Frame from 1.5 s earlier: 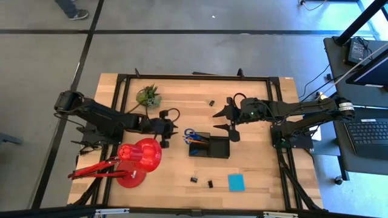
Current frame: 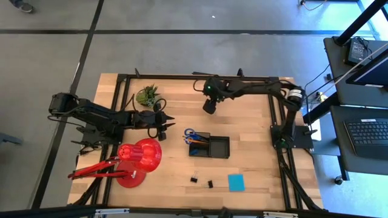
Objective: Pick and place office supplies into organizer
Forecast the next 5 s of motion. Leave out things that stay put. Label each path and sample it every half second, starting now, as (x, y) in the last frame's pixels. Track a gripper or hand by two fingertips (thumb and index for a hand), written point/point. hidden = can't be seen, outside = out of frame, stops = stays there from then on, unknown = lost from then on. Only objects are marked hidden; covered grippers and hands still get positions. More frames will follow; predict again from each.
black binder clip: hidden hidden hidden hidden hidden hidden hidden hidden (123, 1) (137, 1) (166, 1)
hand on the left: outside outside outside outside outside outside outside outside (121, 1)/(126, 5) (134, 1)/(138, 5) (164, 0)/(168, 4)
hand on the right: outside outside outside outside outside outside outside outside (136, 1)/(137, 4) (160, 3)/(160, 8) (185, 4)/(184, 8)
robot's right gripper: (207, 102)/(210, 96) (209, 103)/(213, 97) (209, 103)/(213, 97) (209, 105)/(213, 98) (208, 105)/(214, 98) (209, 106)/(214, 99) (210, 107)/(215, 100) (211, 107)/(216, 101) (212, 106)/(215, 102) (213, 105)/(216, 101) (210, 110)/(213, 106)

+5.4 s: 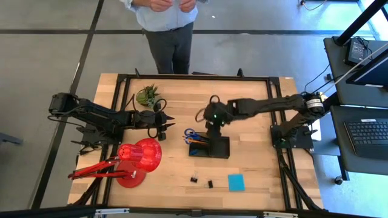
blue-handled scissors: (193, 137) (193, 137) (193, 137) (193, 135) (193, 133) (193, 131) stops
hand on the left: (169, 0)/(172, 2) (162, 0)/(166, 1) (162, 0)/(166, 2) (163, 0)/(169, 3) (163, 1)/(170, 4) (167, 1)/(173, 4) (174, 0)/(179, 2) (181, 0)/(186, 1) stops
hand on the right: (181, 2)/(180, 6) outside (180, 0)/(182, 1) (179, 0)/(182, 1) (178, 0)/(181, 2) (183, 0)/(186, 2) (191, 0)/(194, 1) (200, 0)/(202, 1) outside outside (195, 1)/(198, 4)
robot's right gripper: (207, 127)/(208, 122) (202, 150)/(203, 144) (199, 154)/(200, 148) (200, 153)/(201, 147) (201, 151)/(202, 145) (201, 150)/(202, 144) (200, 151)/(202, 142) (203, 154)/(204, 145) (208, 168)/(206, 158) (205, 174)/(203, 164) (205, 180)/(204, 170)

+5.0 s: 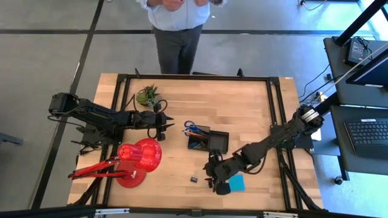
black binder clip: hidden (176, 13) (164, 22) (169, 35) (174, 43) (175, 55) (174, 64) (173, 66) (172, 59) (167, 45) (176, 38)
hand on the left: (179, 0)/(184, 2) (174, 9)/(178, 18) (164, 18)/(169, 27) (169, 32)/(170, 39) (174, 38)/(175, 46) (174, 50)/(174, 57) (174, 58)/(173, 66) (174, 60)/(172, 68) (173, 56)/(170, 63) (169, 41)/(166, 48) (178, 34)/(176, 40)
hand on the right: (195, 1)/(198, 4) (180, 10)/(181, 13) (168, 18)/(170, 22) (174, 32)/(176, 35) (177, 39)/(178, 43) (177, 51)/(179, 54) (176, 60)/(178, 63) (176, 63)/(179, 66) (175, 58)/(178, 61) (172, 39)/(170, 44) (181, 32)/(179, 36)
robot's right gripper: (205, 180)/(204, 170) (207, 184)/(205, 175) (209, 188)/(208, 179) (209, 188)/(208, 179) (212, 192)/(209, 183) stops

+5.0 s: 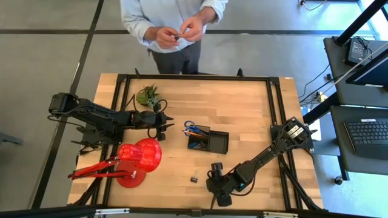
black binder clip: (208, 185) (208, 185) (208, 185) (208, 185) hidden (197, 145) stops
black binder clip: (176, 38) (193, 45) (186, 44) (188, 39) (189, 34) (190, 31) (189, 30) (180, 34) (182, 47) (179, 28) (182, 39)
hand on the left: (178, 34)/(176, 40) (185, 42)/(184, 49) (183, 40)/(181, 44) (187, 36)/(186, 40) (187, 33)/(185, 38) (188, 30)/(186, 35) (187, 28)/(185, 33) (180, 31)/(176, 37) (174, 46)/(175, 54) (167, 50)/(167, 57) (169, 47)/(169, 55)
hand on the right: (181, 32)/(179, 36) (196, 41)/(199, 43) (188, 38)/(191, 40) (187, 31)/(189, 34) (187, 25)/(190, 29) (189, 21)/(191, 25) (189, 21)/(193, 26) (185, 29)/(191, 34) (184, 41)/(187, 44) (183, 22)/(187, 24) (184, 35)/(187, 37)
robot's right gripper: (212, 191)/(210, 181) (211, 191)/(209, 181) (212, 188)/(211, 180) (212, 188)/(210, 181) (210, 182)/(210, 176) (202, 157)/(203, 151) (201, 149)/(203, 142) (203, 145)/(205, 139) (202, 146)/(205, 140) stops

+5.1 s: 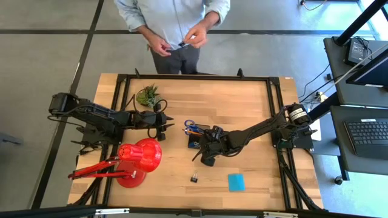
black binder clip: (182, 44) (180, 35) hidden hidden hidden hidden hidden hidden hidden hidden hidden
hand on the left: (170, 47)/(170, 54) (178, 32)/(177, 44) (181, 14)/(180, 24) outside outside outside outside outside outside outside outside
hand on the right: (185, 40)/(187, 42) (181, 29)/(181, 32) (179, 16)/(181, 24) outside outside outside outside outside outside outside outside
robot's left gripper: (174, 120)/(174, 124) (174, 120)/(174, 124) (175, 127)/(175, 131) stops
robot's right gripper: (202, 149)/(205, 140) (197, 167)/(196, 157) (200, 182)/(195, 172) (199, 181)/(193, 172) (198, 187)/(190, 179) (199, 186)/(190, 181) (198, 184)/(189, 179) stops

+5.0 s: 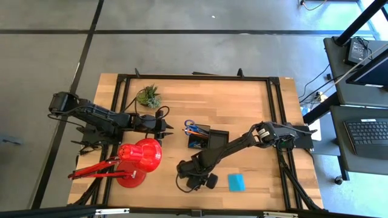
robot's right gripper: (197, 183)/(192, 180) (194, 167)/(190, 162) (194, 145)/(193, 140) (196, 145)/(195, 139) (196, 145)/(195, 139) (197, 147)/(195, 138) (195, 154)/(193, 145) (219, 176)/(219, 165) (229, 184)/(232, 174) (235, 189)/(239, 180) (240, 189)/(242, 180)

